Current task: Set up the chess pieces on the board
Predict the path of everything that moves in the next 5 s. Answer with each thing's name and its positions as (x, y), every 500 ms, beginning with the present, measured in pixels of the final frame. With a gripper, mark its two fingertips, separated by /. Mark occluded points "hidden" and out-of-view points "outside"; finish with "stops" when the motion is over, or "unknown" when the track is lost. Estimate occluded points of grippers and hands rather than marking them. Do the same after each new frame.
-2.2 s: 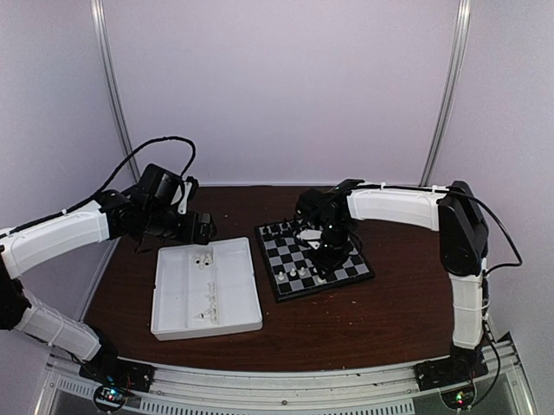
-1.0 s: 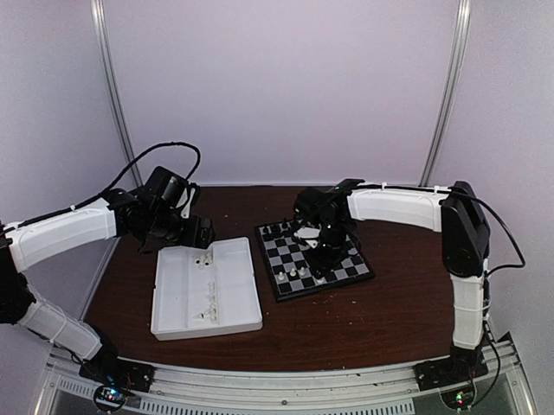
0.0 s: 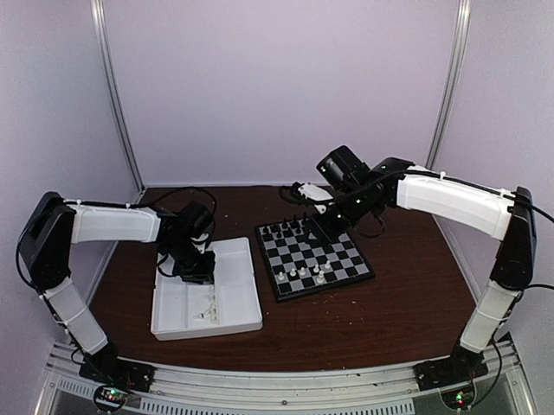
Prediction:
white chess knight: (211, 287) (210, 288) (205, 268) (223, 232) (230, 219) (227, 219) (227, 219) (228, 219) (233, 220) (251, 226) (285, 245)
robot's left gripper: (204, 282)/(213, 282) (207, 286)/(214, 286) (204, 264)/(208, 263) (225, 227)/(227, 223) (228, 219)/(229, 215) (225, 221)/(226, 216) (226, 220)/(227, 214) (227, 221)/(228, 216) (227, 220)/(228, 215) (215, 228)/(221, 214) (190, 223)/(209, 216)
robot's right gripper: (305, 242)/(315, 234) (306, 248)/(315, 240) (300, 243)/(310, 237) (256, 226)/(266, 220) (236, 230)/(246, 225) (228, 224)/(237, 220) (229, 225)/(235, 222) (230, 223)/(236, 220) (230, 221)/(231, 220) (264, 214)/(266, 214) (303, 238)/(305, 237)

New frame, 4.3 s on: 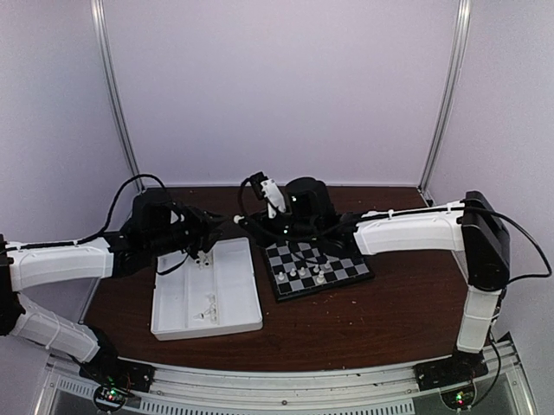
white chess knight: (239, 220) (274, 239) (301, 259) (299, 280) stops
robot's left gripper: (222, 229)/(225, 216) (199, 221)/(216, 209) (182, 229)/(203, 226) (177, 230)/(199, 229) (176, 232)/(198, 232) (175, 232)/(198, 232) (175, 232)/(197, 232) (174, 235)/(196, 236) (187, 252)/(197, 252) (199, 254)/(206, 255) (198, 264)/(203, 264)
robot's right gripper: (242, 222)/(243, 221) (301, 222)/(302, 222) (303, 261)/(305, 260) (301, 282)/(302, 281) (299, 284)/(301, 283) (299, 284)/(300, 283) (298, 285)/(301, 282) (289, 269)/(300, 261) (283, 238)/(295, 229) (282, 238)/(295, 229) (284, 243)/(297, 234)

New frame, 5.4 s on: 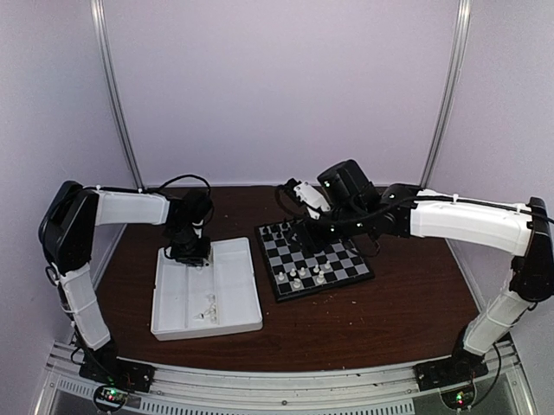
tall white chess piece: (200, 262) (209, 223) (232, 209) (235, 207) (237, 207) (237, 207) (235, 212) (239, 236) (240, 248) (238, 257) (235, 259)
robot's left gripper: (198, 263)/(201, 263) (211, 222)/(213, 219) (234, 207)/(234, 204) (238, 206)/(238, 202) (239, 207)/(239, 204) (239, 209)/(240, 205) (231, 227)/(234, 205) (210, 212)/(221, 197) (213, 239)/(218, 259) (226, 254)/(227, 280) (230, 253)/(231, 274)
robot's right gripper: (287, 240)/(299, 232) (261, 223)/(274, 216) (233, 229)/(246, 222) (239, 217)/(249, 214) (235, 213)/(243, 210) (239, 213)/(241, 212) (238, 218)/(240, 217) (244, 244)/(246, 243) (250, 257)/(251, 256) (245, 262)/(247, 262) (243, 265)/(244, 264)

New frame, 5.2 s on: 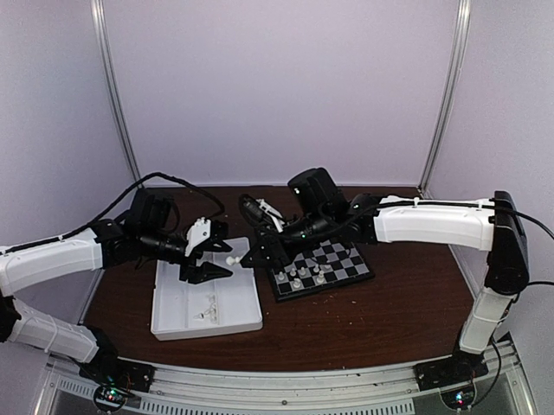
tall white chess piece: (234, 260) (233, 260) (232, 260) (232, 260) (231, 259) (248, 257) (288, 257) (312, 264) (321, 263) (327, 264) (329, 269)
robot's left gripper: (231, 251)/(231, 275) (233, 256)/(233, 270) (233, 259)/(233, 266) (232, 258)/(232, 265) (232, 258)/(232, 265) (231, 248)/(232, 272) (226, 241)/(230, 266) (215, 229)/(225, 252) stops
robot's right gripper: (242, 265)/(243, 264) (241, 265)/(242, 264) (239, 265)/(243, 263) (239, 261)/(244, 258) (238, 260)/(241, 259) (247, 262)/(249, 261) (298, 260)/(301, 259) (317, 261)/(320, 260) (321, 263)/(323, 261) (332, 266)/(335, 264) (333, 268)/(336, 266)

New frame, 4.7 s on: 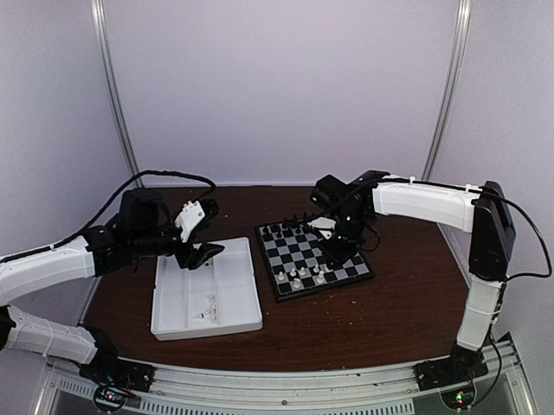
robot's left gripper: (212, 227)/(223, 249) (212, 227)/(224, 249) (212, 228)/(223, 250) (212, 229)/(223, 251) (211, 229)/(223, 250) (187, 214)/(214, 233) (189, 247)/(203, 251) (194, 263)/(204, 263) (199, 265)/(209, 265) (199, 265)/(208, 264) (200, 264)/(204, 264)
robot's right gripper: (330, 267)/(333, 265) (334, 271)/(337, 269) (333, 276)/(335, 274) (331, 276)/(335, 272) (330, 273)/(336, 268) (330, 245)/(340, 238) (329, 231)/(342, 224) (324, 234)/(336, 227) stops

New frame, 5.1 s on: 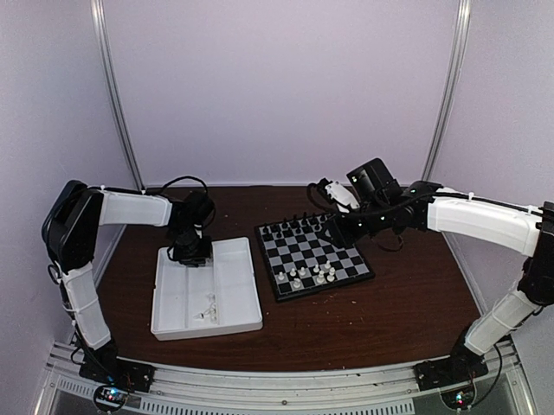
small white chess piece: (205, 264) (203, 266) hidden hidden hidden hidden hidden hidden (203, 239) (212, 231) (218, 227)
robot's left gripper: (199, 265)/(203, 264) (196, 266)/(199, 266) (196, 262)/(201, 262) (209, 267)/(214, 268) (193, 271)/(202, 273) (198, 270)/(208, 272) (202, 272)/(209, 274) (202, 272)/(208, 274) (197, 252)/(203, 252) (214, 229)/(218, 225) (217, 227)/(219, 221)
robot's right gripper: (321, 236)/(332, 229) (319, 238)/(331, 231) (291, 242)/(302, 239) (230, 266)/(240, 267) (235, 269)/(245, 269) (238, 265)/(248, 265) (241, 264)/(251, 265) (242, 265)/(252, 265) (243, 261)/(253, 261) (241, 238)/(251, 236) (226, 233)/(237, 230)

